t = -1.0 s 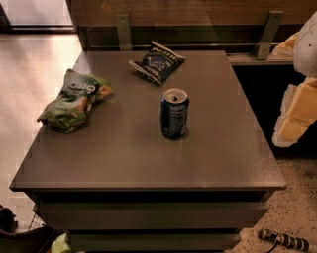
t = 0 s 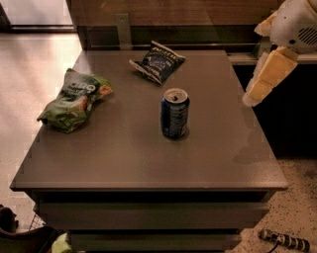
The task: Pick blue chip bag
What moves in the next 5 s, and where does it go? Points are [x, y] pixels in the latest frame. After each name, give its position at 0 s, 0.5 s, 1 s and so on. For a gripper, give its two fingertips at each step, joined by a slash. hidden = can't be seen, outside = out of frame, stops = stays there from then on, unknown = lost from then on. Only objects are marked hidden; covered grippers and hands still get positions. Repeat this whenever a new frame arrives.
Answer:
robot gripper: [248, 102]/[257, 31] [218, 82]/[228, 32] [188, 62]/[199, 33] [166, 50]/[177, 35] [158, 52]/[168, 38] [150, 55]/[159, 41] [143, 60]/[153, 43] [137, 71]/[150, 50] [132, 79]/[146, 54] [136, 75]/[146, 57] [140, 72]/[146, 59]

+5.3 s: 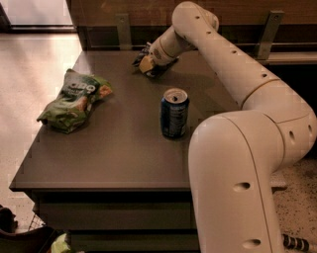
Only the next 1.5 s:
blue chip bag: [154, 60] [152, 55] [151, 50] [150, 46]
robot gripper: [143, 69]/[147, 60] [142, 64]/[146, 55] [141, 58]/[145, 49] [141, 55]/[144, 45]

